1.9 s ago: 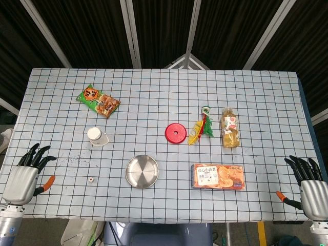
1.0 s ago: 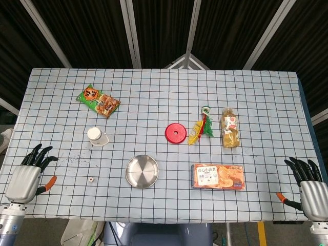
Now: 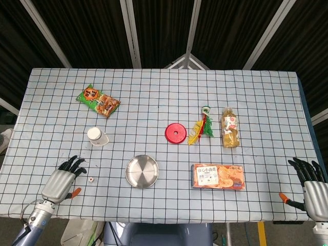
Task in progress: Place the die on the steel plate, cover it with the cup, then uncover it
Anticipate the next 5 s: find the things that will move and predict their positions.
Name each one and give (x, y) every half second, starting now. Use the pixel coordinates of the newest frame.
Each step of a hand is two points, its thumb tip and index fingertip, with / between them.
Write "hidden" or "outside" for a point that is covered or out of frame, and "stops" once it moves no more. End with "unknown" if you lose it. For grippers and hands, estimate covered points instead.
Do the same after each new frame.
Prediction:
small white die: (91, 179) (91, 179) (91, 179) (91, 179) (91, 179) (91, 179) (91, 179) (94, 179) (107, 176) (129, 173) (144, 174)
left robot hand: (80, 189)/(86, 172) (82, 185)/(87, 171) (87, 184)/(92, 172) (89, 184)/(93, 173) (91, 184)/(95, 174) (91, 183)/(93, 176) (92, 183)/(93, 177) (95, 182)/(96, 177) (108, 179)/(109, 173) (129, 177)/(131, 171) (143, 177)/(146, 171)

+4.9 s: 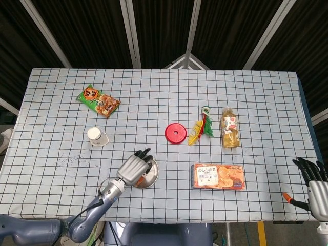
white paper cup: (97, 137) (97, 137) (97, 137) (97, 137) (97, 137) (97, 137) (97, 137) (97, 137) (98, 137) (97, 137) (105, 136)
left robot hand: (143, 178)/(147, 172) (142, 175)/(146, 169) (138, 173)/(148, 152) (124, 162)/(133, 132) (101, 146)/(104, 114) (96, 143)/(99, 114) (97, 144)/(101, 123) (98, 143)/(101, 128) (98, 142)/(101, 129) (98, 141)/(100, 129) (105, 140)/(108, 128)

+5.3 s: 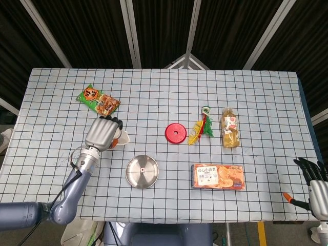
white paper cup: (118, 136) (138, 156) (143, 165) (148, 169) (146, 169) (142, 164) stops
left robot hand: (117, 140)/(121, 128) (137, 159)/(144, 147) (144, 168)/(151, 156) (149, 171)/(157, 161) (146, 172)/(157, 161) (140, 169)/(153, 156) (141, 170)/(154, 156) (138, 173)/(156, 154) (135, 173)/(155, 150) (135, 172)/(149, 152) (140, 173)/(155, 154)
right robot hand: (283, 193)/(294, 160) (286, 193)/(297, 160) (287, 193)/(299, 160) (288, 192)/(300, 160) (288, 193)/(301, 160) (287, 194)/(300, 161) (288, 195)/(300, 162) (288, 195)/(300, 163) stops

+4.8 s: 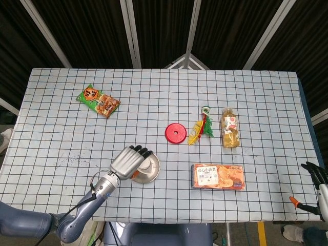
white paper cup: (144, 165) (144, 165) (142, 165) (142, 165) (144, 167) (147, 167) (143, 165) (143, 167) (148, 176) (143, 173) (143, 174)
round steel plate: (143, 167) (143, 167) (143, 167) (143, 167) (143, 167) (143, 167) (141, 166) (141, 169) (142, 176) stops
left robot hand: (138, 172)/(153, 153) (143, 175)/(157, 156) (142, 173)/(154, 156) (142, 171)/(151, 159) (145, 173)/(152, 162) (148, 173)/(154, 162) (145, 171)/(153, 159) (147, 174)/(155, 162) (152, 183)/(158, 173) (147, 180)/(152, 170) (147, 180)/(152, 171)

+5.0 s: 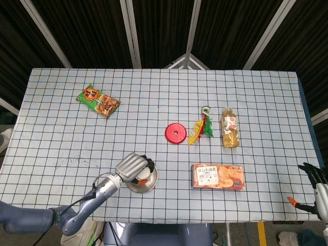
white paper cup: (143, 174) (135, 178) (137, 172) (139, 171) (138, 175) (131, 172) (135, 170) (134, 175) (132, 163) (111, 141) (103, 135)
round steel plate: (141, 176) (139, 178) (139, 174) (138, 172) stops
left robot hand: (147, 180)/(152, 171) (141, 186)/(145, 176) (142, 177)/(145, 169) (144, 176)/(147, 169) (144, 181)/(147, 175) (138, 178)/(141, 171) (143, 175)/(144, 169) (142, 182)/(143, 177) (140, 168)/(140, 162) (119, 143)/(118, 138) (112, 136)/(110, 130)

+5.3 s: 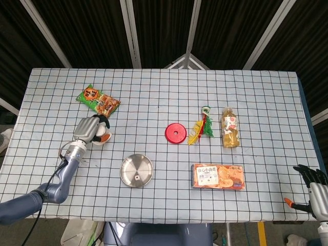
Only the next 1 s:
left robot hand: (110, 135)/(109, 128) (109, 147)/(112, 123) (73, 157)/(71, 129)

